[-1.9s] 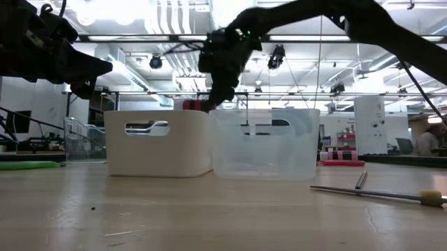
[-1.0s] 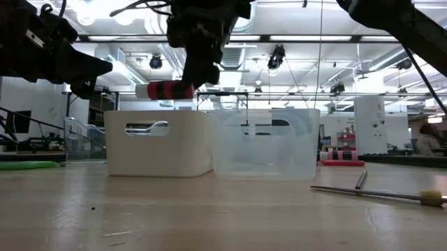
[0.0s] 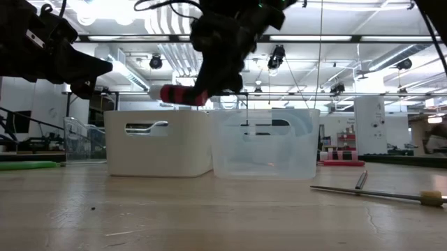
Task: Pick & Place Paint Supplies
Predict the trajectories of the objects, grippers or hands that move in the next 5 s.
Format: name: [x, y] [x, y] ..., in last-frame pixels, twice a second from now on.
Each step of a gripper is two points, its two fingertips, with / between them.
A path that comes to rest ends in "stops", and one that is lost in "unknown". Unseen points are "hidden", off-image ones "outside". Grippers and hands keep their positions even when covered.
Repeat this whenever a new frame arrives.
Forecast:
red paint bottle: [179, 95] hidden [170, 105] [163, 131] [165, 136] hidden hidden hidden hidden hidden hidden
robot's right gripper: [197, 94]/[200, 100] [202, 121]/[206, 125] [190, 103]/[193, 108] [186, 125]/[190, 129] [189, 135]/[193, 138] [184, 131]/[191, 139] [172, 92]/[177, 102] [235, 66]/[237, 76] [295, 58]/[293, 69] [311, 79]/[319, 82] [314, 99]/[323, 99]

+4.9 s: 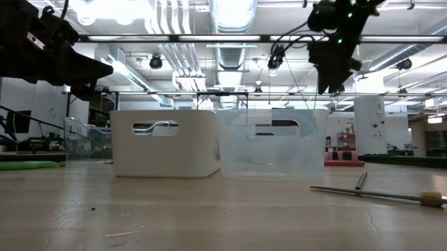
pink paint bottle: [339, 156] [339, 156] [339, 156] [339, 156] [339, 156] [339, 156] [333, 137] [323, 105] [305, 56] [274, 17] [238, 44]
robot's right gripper: [319, 94]/[329, 94] [316, 121]/[323, 119] [331, 139]/[337, 136] [334, 152]/[340, 149] [338, 162]/[343, 160] [338, 162]/[342, 160] [339, 161]/[342, 160] [331, 129]/[335, 129] [299, 57]/[301, 61] [271, 2]/[269, 12] [231, 51]/[231, 60]

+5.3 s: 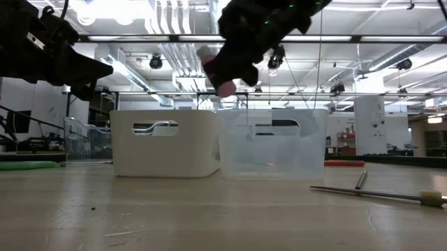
robot's right gripper: [211, 73]/[212, 81] [188, 102]/[192, 107] [183, 123]/[188, 128] [183, 122]/[190, 127] [195, 58]/[199, 69] [269, 28]/[267, 42] [298, 36]/[296, 47] [317, 31]/[313, 43] [318, 36]/[313, 46] [317, 40]/[312, 49] [317, 40]/[312, 49]

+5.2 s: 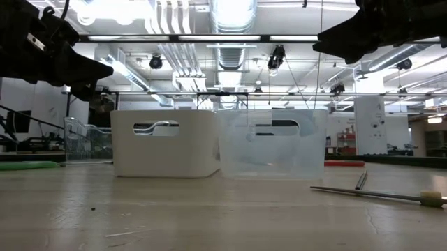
robot's left gripper: [112, 72]/[112, 72] [107, 71]/[107, 71] [111, 62]/[111, 62] [115, 60]/[115, 60] [115, 76]/[115, 76] [96, 60]/[96, 60] [65, 63]/[65, 63] outside outside outside outside

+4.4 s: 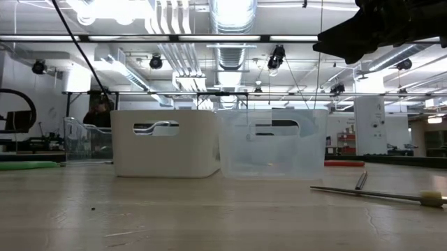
yellow paint bottle: hidden hidden hidden hidden hidden hidden [57, 37] [123, 61] [164, 101] [168, 128] hidden
robot's left gripper: outside outside outside outside outside outside [61, 53]/[65, 40] [159, 50]/[166, 40] [183, 103]/[192, 97] [183, 127]/[195, 120] [180, 128]/[200, 117]

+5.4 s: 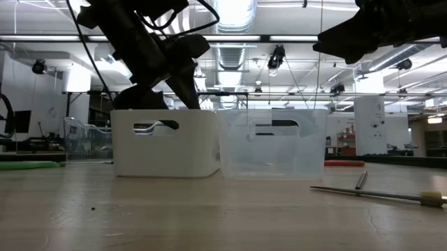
robot's left gripper: [180, 126]/[200, 114] [177, 103]/[195, 87] [177, 88]/[191, 74] [180, 75]/[193, 70] [191, 74]/[203, 70] [179, 75]/[190, 73] [168, 94]/[178, 91] [146, 117]/[155, 117] [141, 109]/[158, 103] [135, 107]/[153, 102] [125, 136]/[142, 130]

